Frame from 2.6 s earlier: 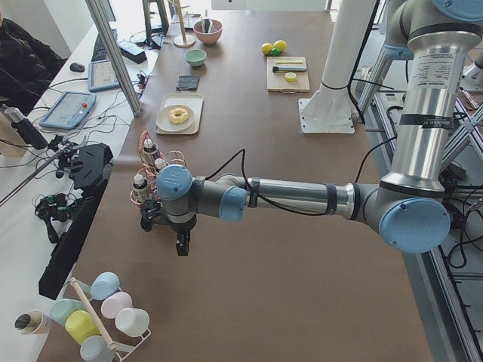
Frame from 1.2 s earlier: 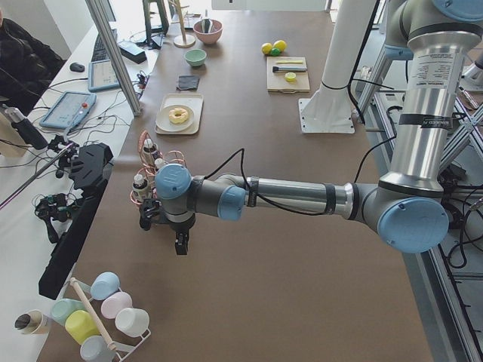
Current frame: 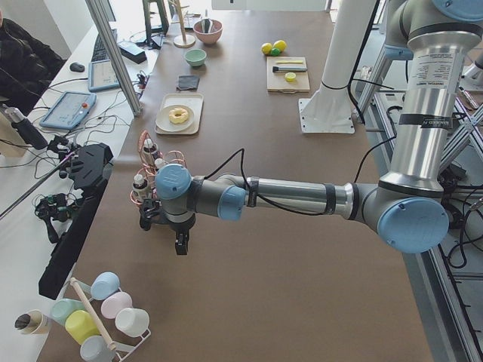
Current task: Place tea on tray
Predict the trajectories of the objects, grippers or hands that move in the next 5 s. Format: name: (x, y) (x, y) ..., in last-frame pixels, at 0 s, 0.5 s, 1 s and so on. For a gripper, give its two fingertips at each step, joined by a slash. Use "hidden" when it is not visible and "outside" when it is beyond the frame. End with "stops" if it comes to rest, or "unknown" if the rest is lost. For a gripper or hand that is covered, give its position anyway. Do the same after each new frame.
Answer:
robot's left gripper: (184, 250)/(187, 224) (184, 250)/(187, 224) (184, 250)/(187, 224) (183, 249)/(186, 223) (181, 243)/(185, 217) (180, 203)/(187, 179) (174, 159)/(186, 140) (179, 149)/(184, 128) (173, 153)/(180, 135) (166, 166)/(176, 148) (163, 159)/(172, 142)

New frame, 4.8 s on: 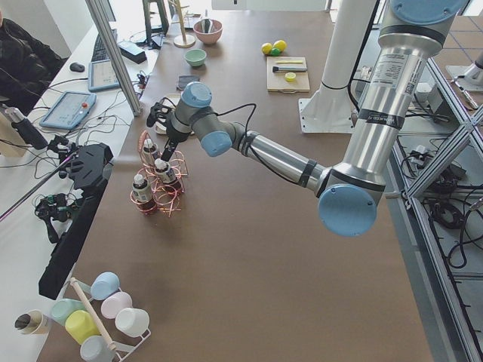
tea bottle with white cap: (168, 176) (168, 176) (168, 176) (168, 176) (168, 176) (168, 176) (168, 176) (166, 173) (165, 169) (165, 161) (167, 145)
robot's left gripper: (164, 161)/(172, 143) (163, 162)/(171, 146) (161, 164)/(169, 151) (159, 165)/(167, 152) (154, 168)/(163, 156) (154, 168)/(161, 157) (155, 168)/(161, 158) (156, 167)/(161, 160) (155, 163)/(159, 157) (149, 149)/(153, 143) (148, 128)/(152, 122)

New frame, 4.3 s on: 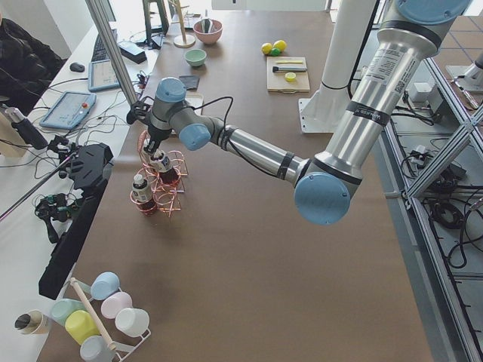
tea bottle with white cap: (164, 167) (166, 151) (170, 135) (191, 118) (212, 100) (232, 86) (236, 93) (239, 98) stops
robot's left gripper: (152, 157)/(156, 150) (147, 137)/(151, 130) (156, 116)/(161, 110) (184, 99)/(187, 93) (210, 77)/(211, 72) (229, 69)/(230, 65) (236, 78)/(237, 74) (236, 83)/(237, 79) (236, 84)/(238, 79) (236, 83)/(239, 72) (224, 93)/(226, 81)

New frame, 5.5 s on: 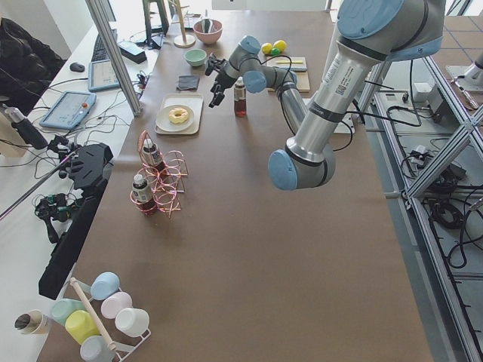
robot's left gripper: (207, 112)/(208, 98) (195, 142)/(198, 128) (185, 186)/(191, 169) (187, 213)/(191, 192) (187, 235)/(193, 210) (195, 245)/(201, 219) (199, 250)/(203, 223) stops
robot's right gripper: outside (217, 2)/outside (209, 16)/(211, 11) (211, 34)/(214, 29) (215, 44)/(219, 38) (220, 53)/(225, 46) (230, 66)/(234, 58) (234, 77)/(238, 68) (234, 80)/(237, 70) (234, 81)/(236, 73) (233, 80)/(235, 74)

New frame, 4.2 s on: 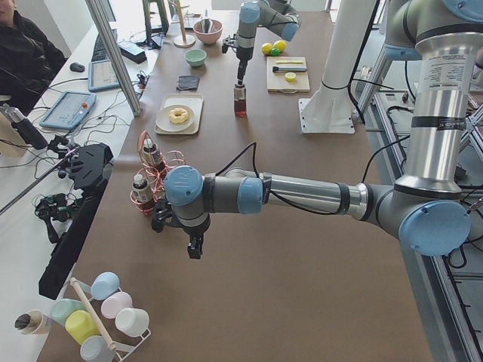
tea bottle with white cap: (240, 99) (240, 99) (239, 99) (239, 98) (230, 91) (212, 81) (197, 77) (188, 81) (181, 85) stops
robot's left gripper: (199, 252)/(203, 224) (199, 252)/(203, 224) (199, 252)/(203, 224) (198, 252)/(203, 224) (198, 251)/(203, 224) (196, 250)/(201, 222) (193, 249)/(199, 221) (186, 249)/(192, 222) (185, 249)/(191, 221) stops
robot's right gripper: (234, 81)/(236, 71) (233, 81)/(236, 73) (233, 80)/(234, 74) (232, 80)/(233, 76) (224, 72)/(226, 68) (208, 58)/(209, 55) (185, 54)/(187, 50) (173, 59)/(174, 55) (170, 63)/(172, 59) (171, 65)/(173, 61) (169, 65)/(174, 56)

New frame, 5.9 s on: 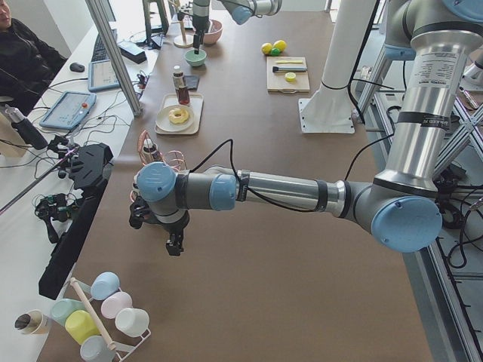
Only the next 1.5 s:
robot's right gripper: (194, 44)/(198, 34) (212, 31)/(214, 20) (224, 17)/(222, 8) (230, 14)/(229, 7)

